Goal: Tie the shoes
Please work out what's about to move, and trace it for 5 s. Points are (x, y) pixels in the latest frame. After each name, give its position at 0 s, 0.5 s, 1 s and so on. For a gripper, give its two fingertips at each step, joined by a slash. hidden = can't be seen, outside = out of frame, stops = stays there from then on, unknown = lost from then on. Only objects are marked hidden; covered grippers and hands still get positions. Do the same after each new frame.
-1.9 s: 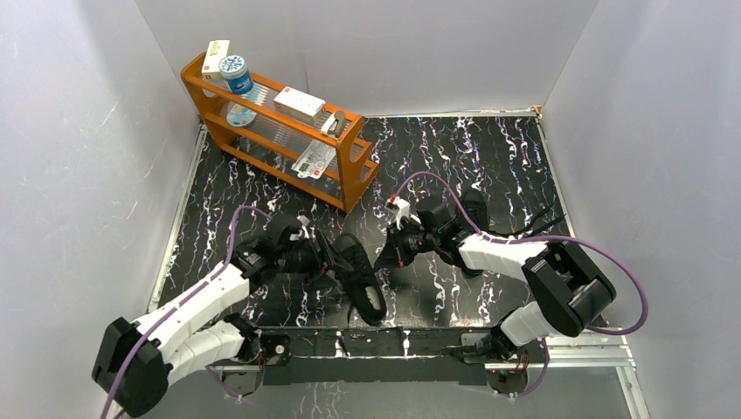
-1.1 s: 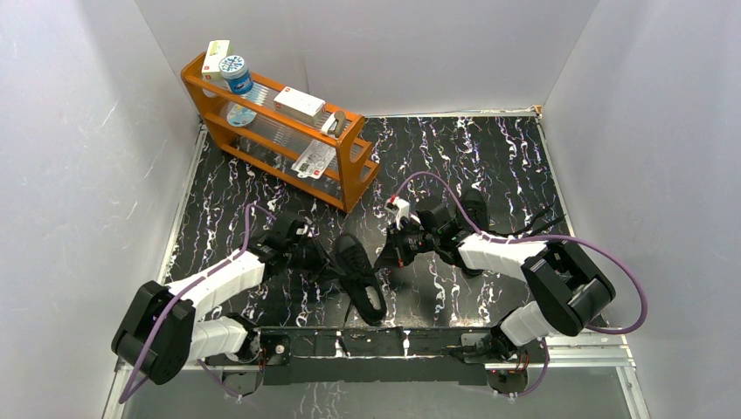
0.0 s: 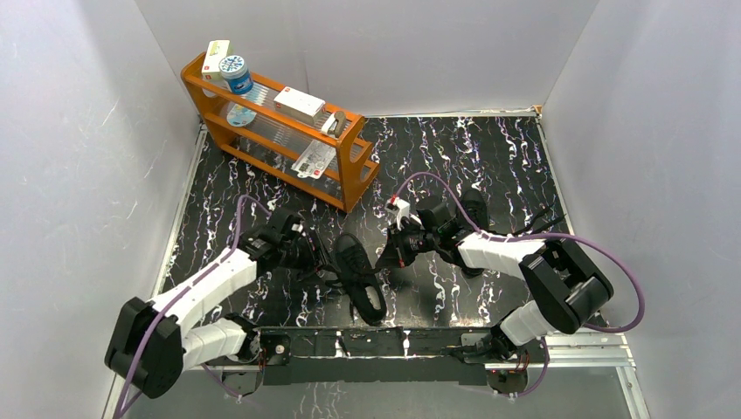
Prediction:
robot's left gripper: (324, 281)/(338, 272) (343, 274)/(353, 268) (349, 283)/(358, 278) (347, 287)/(357, 282) (354, 280)/(358, 277) (355, 280)/(355, 280) (352, 288)/(352, 288) (347, 301)/(347, 301) (347, 305)/(347, 305) (348, 304)/(348, 304) (338, 307)/(353, 295)
robot's right gripper: (376, 264)/(376, 264) (375, 263)/(375, 263) (375, 263)/(375, 263) (375, 264)/(375, 264) (375, 264)/(375, 264) (375, 264)/(375, 264) (372, 265)/(377, 262) (368, 266)/(373, 261) (360, 266)/(364, 262) (356, 267)/(359, 264) (357, 266)/(357, 266)

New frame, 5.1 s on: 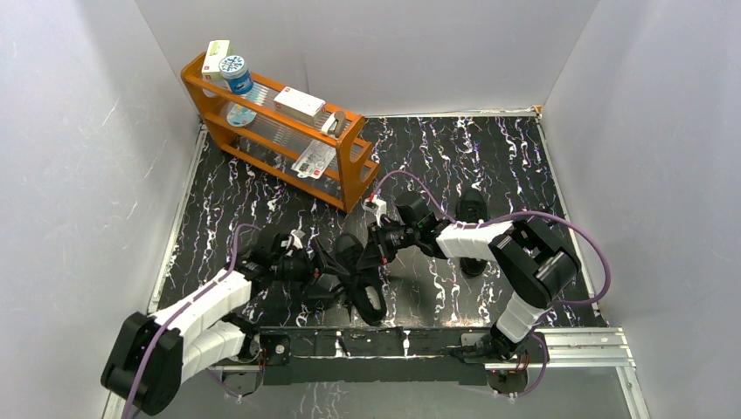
robot's left gripper: (334, 294)/(348, 275) (337, 293)/(342, 287) (331, 295)/(342, 282) (340, 293)/(352, 289) (340, 297)/(347, 295) (336, 293)/(345, 292) (343, 299)/(354, 299) (349, 299)/(349, 299) (343, 304)/(343, 304) (338, 312)/(338, 312) (336, 312)/(336, 312)
robot's right gripper: (357, 266)/(357, 266) (357, 265)/(357, 265) (357, 265)/(357, 265) (357, 264)/(357, 264) (357, 264)/(357, 264) (358, 265)/(358, 265) (358, 265)/(358, 265) (359, 263)/(359, 263) (365, 258)/(365, 258) (373, 254)/(373, 254) (377, 254)/(377, 254)

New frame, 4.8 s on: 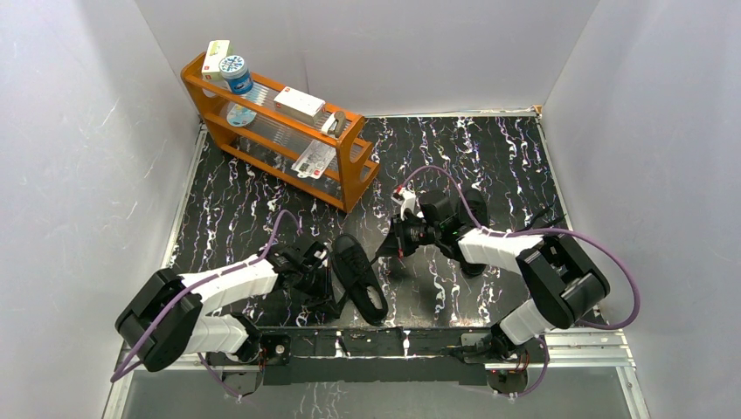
robot's left gripper: (337, 312)/(337, 312) (336, 312)/(336, 312) (327, 306)/(342, 303) (335, 282)/(351, 278) (354, 280)/(358, 279) (355, 283)/(361, 282) (355, 289)/(355, 289) stops
robot's right gripper: (377, 252)/(377, 252) (378, 254)/(378, 254) (379, 257)/(386, 254) (386, 261)/(396, 254) (384, 258)/(393, 252) (381, 258)/(388, 253) (363, 285)/(368, 277) (361, 292)/(366, 286) (370, 289)/(370, 289) (379, 289)/(379, 289) (395, 297)/(395, 297)

